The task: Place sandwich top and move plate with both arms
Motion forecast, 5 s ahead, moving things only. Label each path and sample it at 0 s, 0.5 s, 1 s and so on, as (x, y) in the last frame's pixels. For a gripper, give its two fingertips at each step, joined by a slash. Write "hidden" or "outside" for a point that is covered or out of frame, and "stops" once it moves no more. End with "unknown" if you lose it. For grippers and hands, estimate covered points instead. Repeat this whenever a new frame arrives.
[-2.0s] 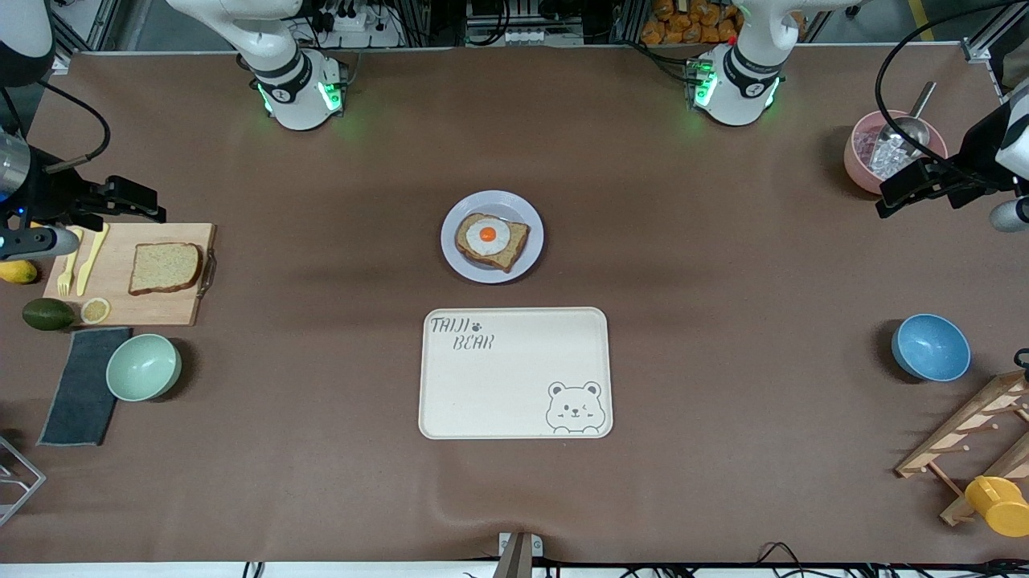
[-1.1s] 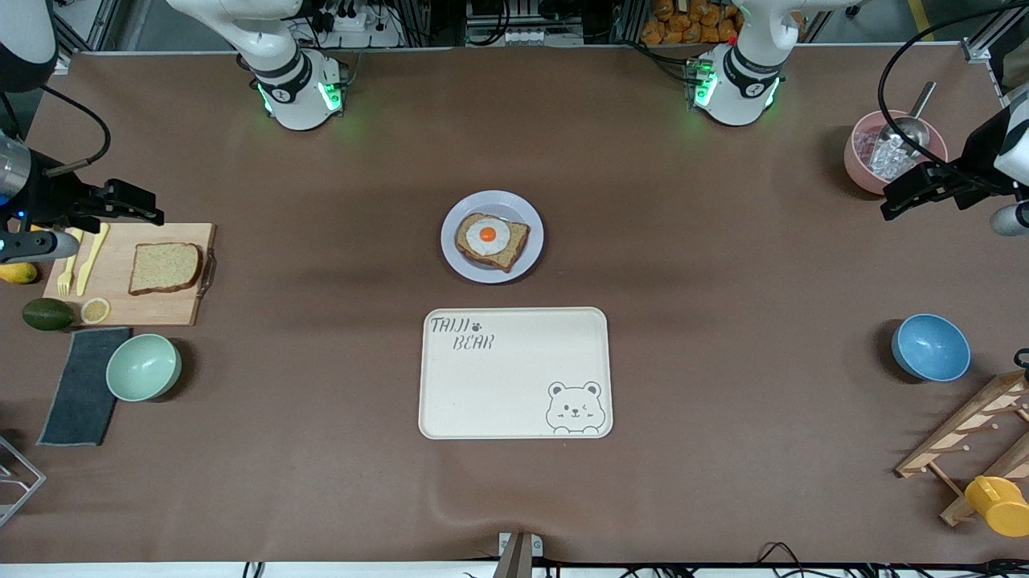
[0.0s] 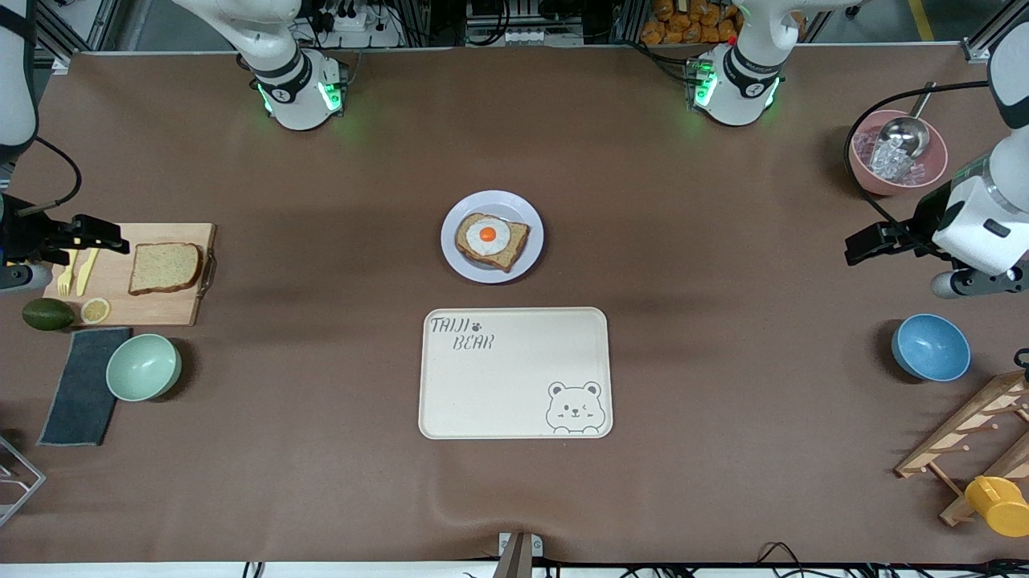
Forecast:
plain top bread slice: (166, 268) (166, 268) (166, 268) (166, 268) (166, 268) (166, 268) (166, 268) (164, 266) (157, 268) (163, 270) (219, 282)
robot's left gripper: (851, 259)/(912, 251) (831, 272)/(890, 265) (812, 278)/(871, 273) (807, 274)/(865, 270) (822, 264)/(883, 260) (829, 264)/(886, 259) (823, 262)/(880, 259) (809, 259)/(867, 258) (812, 259)/(870, 257) (812, 251)/(870, 249) (813, 242)/(871, 240)
robot's right gripper: (71, 258)/(126, 248) (66, 263)/(117, 252) (62, 267)/(104, 257) (88, 275)/(122, 266) (109, 274)/(132, 269) (122, 273)/(141, 268) (138, 272)/(147, 270) (137, 269)/(143, 267) (123, 271)/(125, 270) (129, 270)/(131, 269) (184, 283)/(186, 283)

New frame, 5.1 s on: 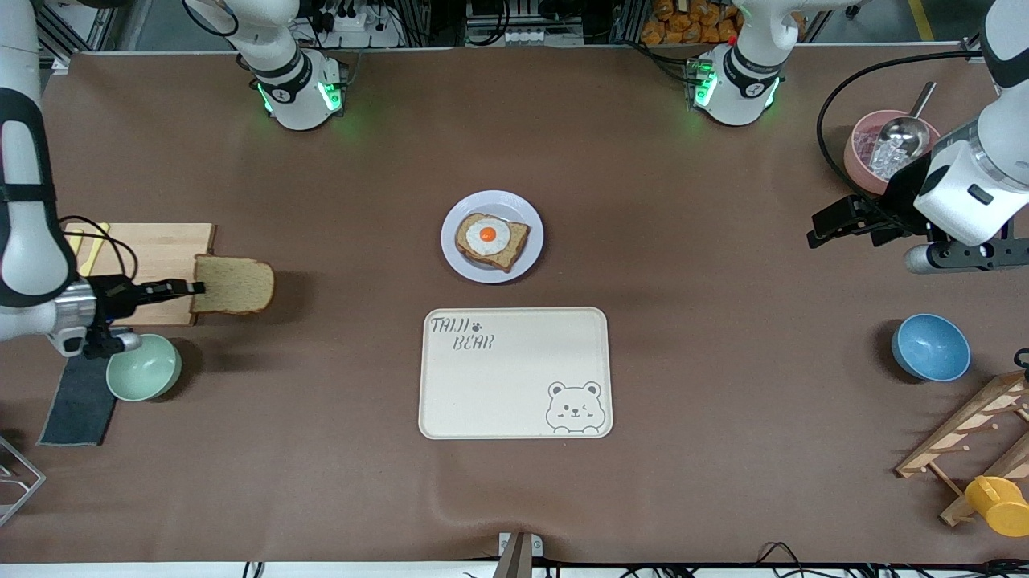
plain top bread slice: (233, 286) (302, 282) (372, 278) (435, 272) (464, 253) (481, 242) (485, 239) stops
robot's left gripper: (812, 243)/(870, 240) (803, 240)/(862, 239) (799, 243)/(858, 244) (800, 250)/(859, 250) (799, 249)/(859, 250) (790, 247)/(851, 248) (779, 244)/(839, 247) (768, 242)/(828, 246) (756, 237)/(815, 242) (751, 234)/(810, 240) (739, 247)/(795, 252)
robot's right gripper: (200, 287)/(202, 286) (265, 291)/(267, 291) (332, 277)/(335, 277) (413, 270)/(415, 270) (455, 247)/(458, 246) (458, 231)/(460, 231) (469, 226)/(472, 225) (456, 232)/(464, 230) (442, 232)/(474, 226) (433, 232)/(465, 226) (372, 249)/(409, 247)

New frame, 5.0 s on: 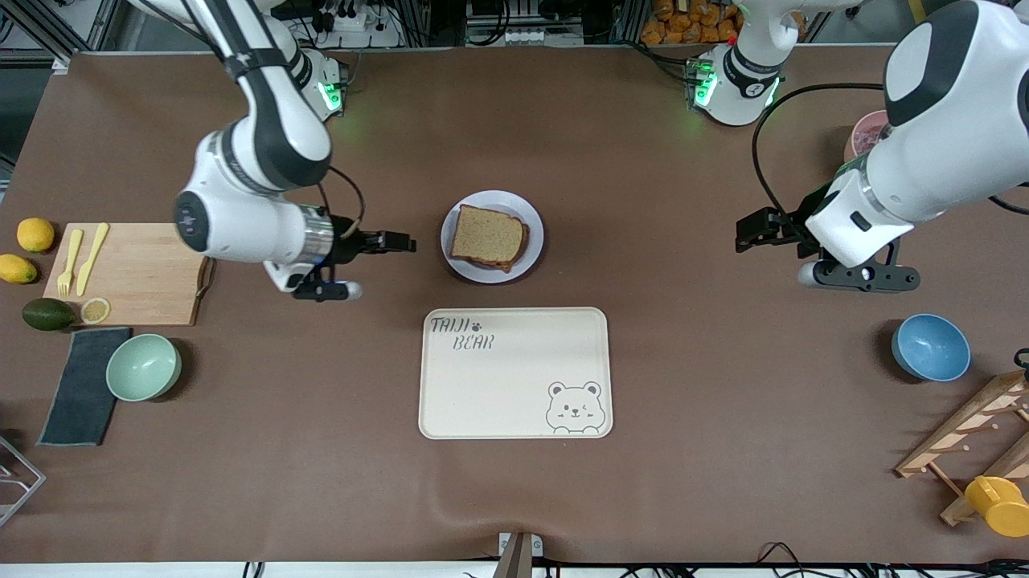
robot's left gripper: (740, 246)/(797, 251) (735, 262)/(785, 268) (712, 264)/(752, 271) (668, 254)/(703, 258) (636, 259)/(668, 260) (590, 260)/(617, 257) (575, 259)/(597, 257) (567, 262)/(583, 266) (552, 253)/(567, 259) (543, 241)/(555, 253) (542, 240)/(553, 252)
robot's right gripper: (378, 247)/(415, 245) (283, 270)/(323, 271) (166, 288)/(209, 281) (88, 254)/(141, 240) (72, 234)/(136, 216) (67, 236)/(131, 218) (61, 235)/(127, 217) (60, 232)/(125, 216) (63, 234)/(127, 217) stops

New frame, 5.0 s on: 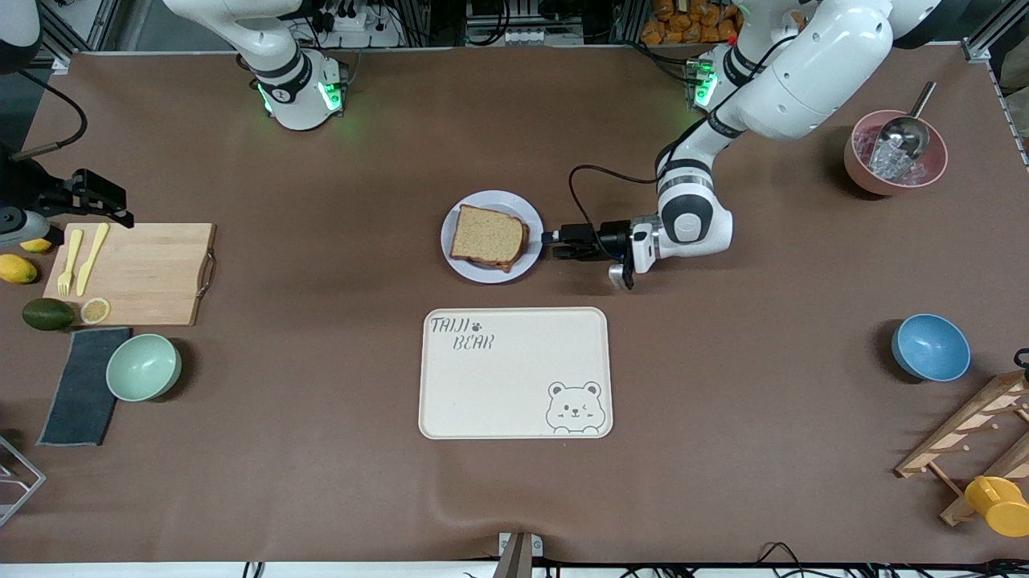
plain top bread slice: (487, 236) (487, 236) (487, 236) (487, 236) (487, 236) (485, 240) (480, 254) (478, 256) (473, 257) (467, 257) (464, 262)
round white plate: (492, 236) (492, 236) (492, 236) (492, 236) (492, 236) (492, 236) (490, 237) (489, 241) (485, 243) (479, 244) (476, 249)
bottom bread slice: (492, 241) (492, 241) (492, 241) (492, 241) (492, 241) (492, 241) (490, 242) (489, 246) (485, 248) (479, 250) (476, 256)
robot's left gripper: (542, 240)/(552, 252) (541, 241)/(551, 252) (538, 241)/(547, 251) (531, 241)/(538, 250) (527, 240)/(533, 246) (529, 245)/(530, 246) (529, 245)/(530, 246) (529, 247)/(529, 248) (525, 255)/(526, 256) (517, 253)/(517, 254) (516, 258)/(517, 259)

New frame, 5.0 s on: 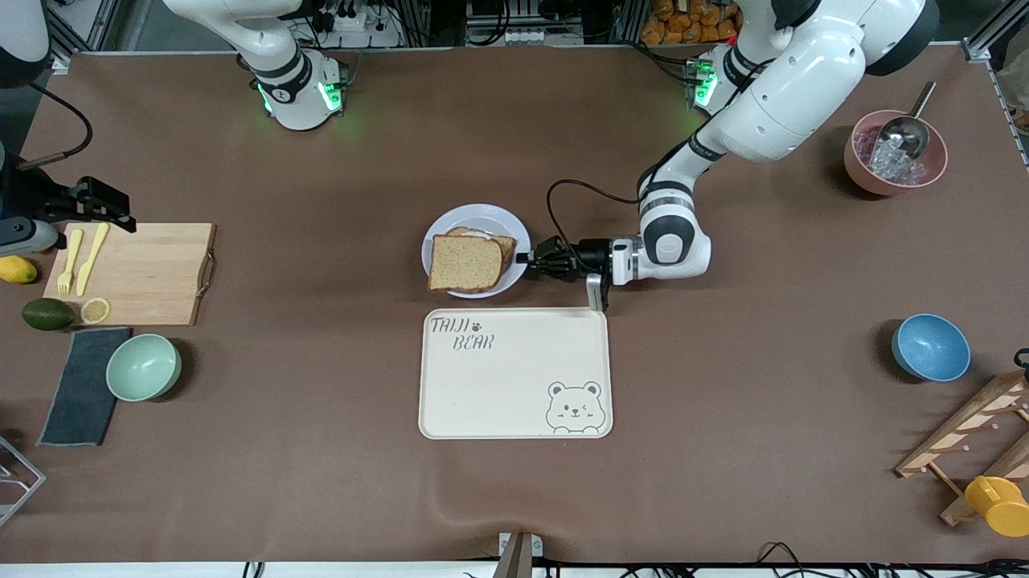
plain top bread slice: (465, 263) (466, 289) (475, 324) (503, 356) (518, 380) (518, 387) (518, 388) (518, 392) (519, 397) stops
round white plate: (476, 250) (475, 273) (480, 302) (505, 332) (518, 352) (521, 361) stops
bottom bread slice: (476, 257) (475, 281) (482, 310) (506, 340) (520, 360) (523, 368) stops
fried egg: (471, 250) (470, 273) (477, 302) (501, 334) (516, 354) (518, 361) (518, 364) stops
robot's left gripper: (517, 259)/(517, 260) (518, 279)/(518, 280) (529, 308)/(529, 309) (554, 332)/(554, 333) (567, 353)/(567, 354) (567, 362)/(567, 362) (567, 364)/(567, 364) (567, 366)/(567, 366) (564, 361)/(568, 369) (572, 362)/(578, 374) (591, 370)/(597, 377)

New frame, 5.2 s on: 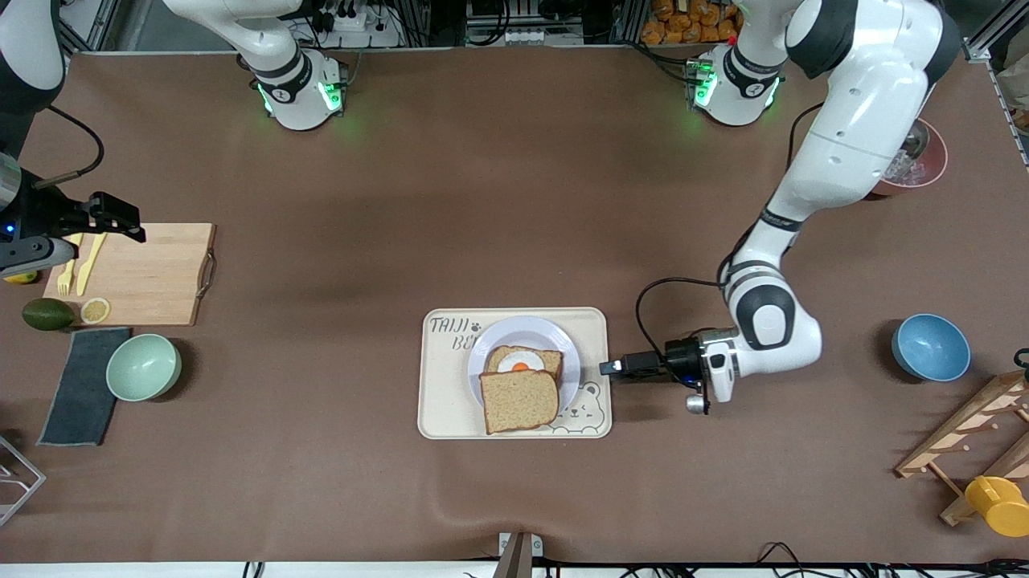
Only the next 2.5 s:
robot's left gripper: (601, 371)/(609, 376) (661, 374)/(684, 375) (761, 338)/(802, 343) (845, 246)/(909, 241) (875, 184)/(946, 174) (901, 189)/(971, 177)

